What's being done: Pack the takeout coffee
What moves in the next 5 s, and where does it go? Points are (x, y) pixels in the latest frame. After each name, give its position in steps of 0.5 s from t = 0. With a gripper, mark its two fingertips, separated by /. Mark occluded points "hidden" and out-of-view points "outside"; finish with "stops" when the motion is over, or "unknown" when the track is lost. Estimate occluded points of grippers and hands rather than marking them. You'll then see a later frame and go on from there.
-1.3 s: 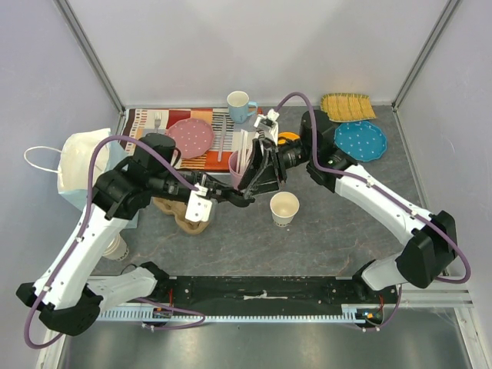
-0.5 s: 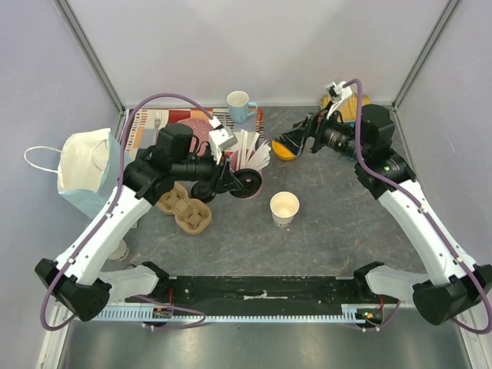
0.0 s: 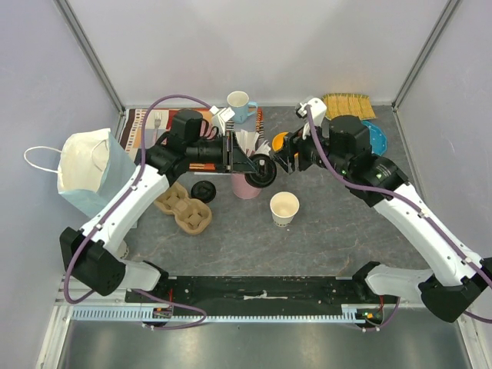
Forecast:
black cup lid: (261, 171) (262, 172) (263, 173) (266, 174) (282, 187) (286, 196) (284, 199) stops
robot's left gripper: (255, 170)/(257, 170) (259, 169)/(261, 169) (258, 170)/(260, 169) (254, 167)/(259, 165) (247, 157)/(259, 158) (245, 164)/(257, 173) stops
robot's right gripper: (273, 154)/(288, 143) (265, 159)/(273, 149) (265, 159)/(267, 155) (270, 162)/(270, 162) (293, 175)/(293, 175) (292, 186)/(292, 186) (292, 188)/(292, 188) (291, 191)/(291, 191) (291, 194)/(291, 194) stops

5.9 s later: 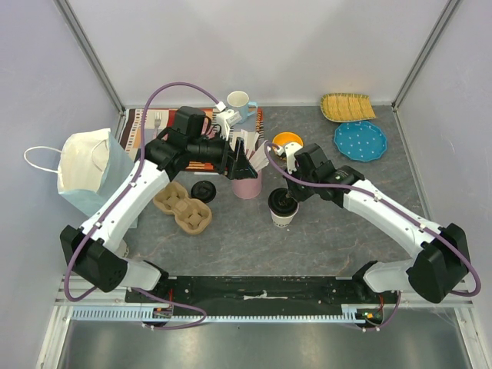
robot's left gripper: (245, 167)/(257, 175) (245, 167)/(257, 175) (245, 167)/(257, 175) (244, 166)/(256, 174) (244, 167)/(256, 175) (257, 187)/(257, 187) (282, 205)/(282, 205) (281, 207)/(281, 207) (280, 210)/(280, 210) (280, 196)/(280, 196) (279, 201)/(279, 201)
robot's right gripper: (290, 193)/(291, 193) (292, 193)/(292, 192) (292, 195)/(292, 195) (290, 197)/(293, 195) (285, 197)/(296, 189) (286, 183)/(286, 183) (286, 195)/(286, 195) stops

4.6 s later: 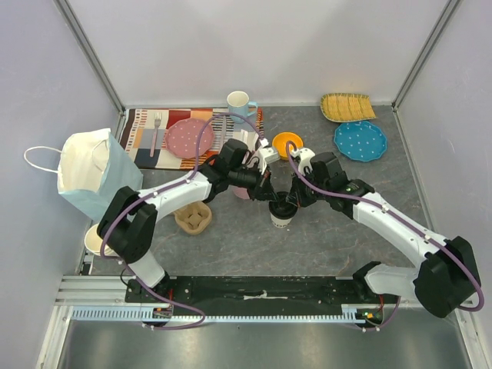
robot's left gripper: (278, 199)/(278, 199) (279, 201)/(279, 201) (280, 194)/(280, 194) (280, 200)/(280, 200) (281, 191)/(281, 191) (280, 199)/(280, 199) (282, 192)/(282, 192) (277, 193)/(277, 193) (262, 156)/(268, 168) (140, 138)/(165, 143) (82, 173)/(110, 174)
robot's right gripper: (288, 199)/(288, 199) (288, 196)/(288, 196) (284, 185)/(284, 185) (283, 195)/(283, 195) (284, 181)/(284, 181) (289, 204)/(289, 204) (287, 190)/(287, 190) (288, 201)/(288, 201) (278, 180)/(291, 173) (270, 163)/(291, 154) (265, 167)/(284, 157)

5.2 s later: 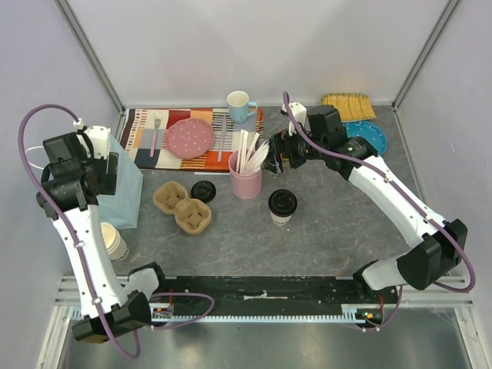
light blue paper bag: (100, 178) (100, 177) (105, 157) (150, 74) (261, 53) (343, 112) (354, 190) (349, 215) stops
robot's left gripper: (81, 181)/(108, 183) (104, 180)/(104, 180) (91, 159)/(91, 159) (121, 93)/(121, 93) (245, 63)/(245, 63) (317, 121)/(317, 121) (335, 198)/(335, 198) (326, 212)/(326, 212) (334, 194)/(317, 221) (314, 166)/(304, 202) (198, 140)/(206, 150)
robot's right gripper: (262, 166)/(281, 156) (263, 162)/(283, 152) (263, 163)/(283, 153) (284, 139)/(308, 134) (341, 114)/(368, 119) (450, 106)/(481, 128) outside (456, 73)/outside (441, 73)/(485, 85) (400, 74)/(441, 75) (347, 82)/(374, 76)

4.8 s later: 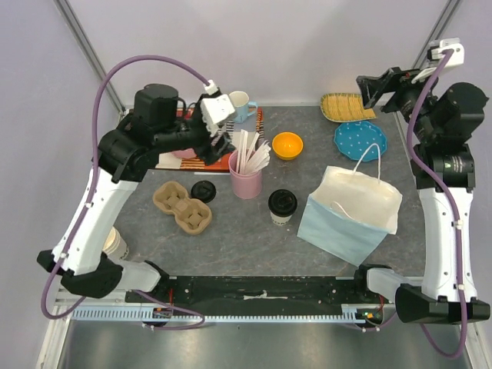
brown cardboard cup carrier: (182, 208) (182, 208) (183, 207) (188, 202) stops
robot's left gripper: (226, 127)/(236, 148) (161, 165)/(175, 172) (160, 179)/(168, 183) (166, 183)/(169, 184) (167, 179)/(167, 179) (164, 187)/(166, 188) (175, 189)/(183, 195) (181, 196)/(193, 204) (183, 196)/(191, 201) (185, 193)/(195, 202) (200, 211)/(199, 230)
robot's right gripper: (360, 77)/(389, 72) (339, 87)/(366, 79) (334, 94)/(362, 84) (332, 95)/(361, 85) (331, 97)/(360, 86) (331, 97)/(361, 87) (331, 98)/(360, 87) (331, 98)/(359, 87) (331, 99)/(360, 87) (331, 99)/(360, 87) (309, 107)/(334, 93)

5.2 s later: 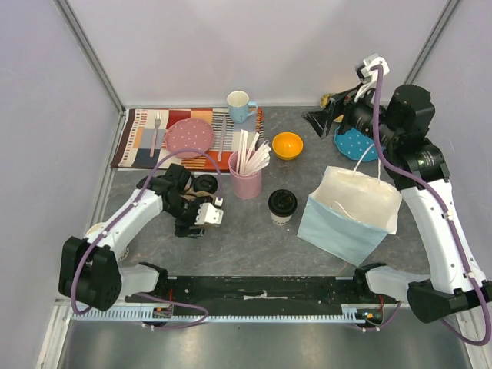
brown cardboard cup carrier: (189, 203) (188, 202) (174, 172) (173, 174) (176, 173) (176, 170) (180, 175) (204, 224) (233, 256) (253, 278) (253, 278)
robot's left gripper: (203, 218)/(198, 237) (201, 230)/(201, 230) (194, 187)/(194, 187) (196, 194)/(196, 194) (198, 191)/(198, 191) (197, 187)/(197, 187) (200, 186)/(200, 186) (206, 205)/(212, 213) (209, 210)/(212, 216) (209, 205)/(213, 218) (196, 193)/(203, 208)
robot's right gripper: (304, 113)/(328, 98) (288, 117)/(310, 101) (250, 120)/(267, 107) (197, 170)/(204, 160) (191, 177)/(195, 170) (191, 172)/(191, 172) (191, 172)/(191, 172) (194, 196)/(194, 196) (206, 220)/(206, 220) (208, 208)/(218, 197) (256, 275)/(256, 250)

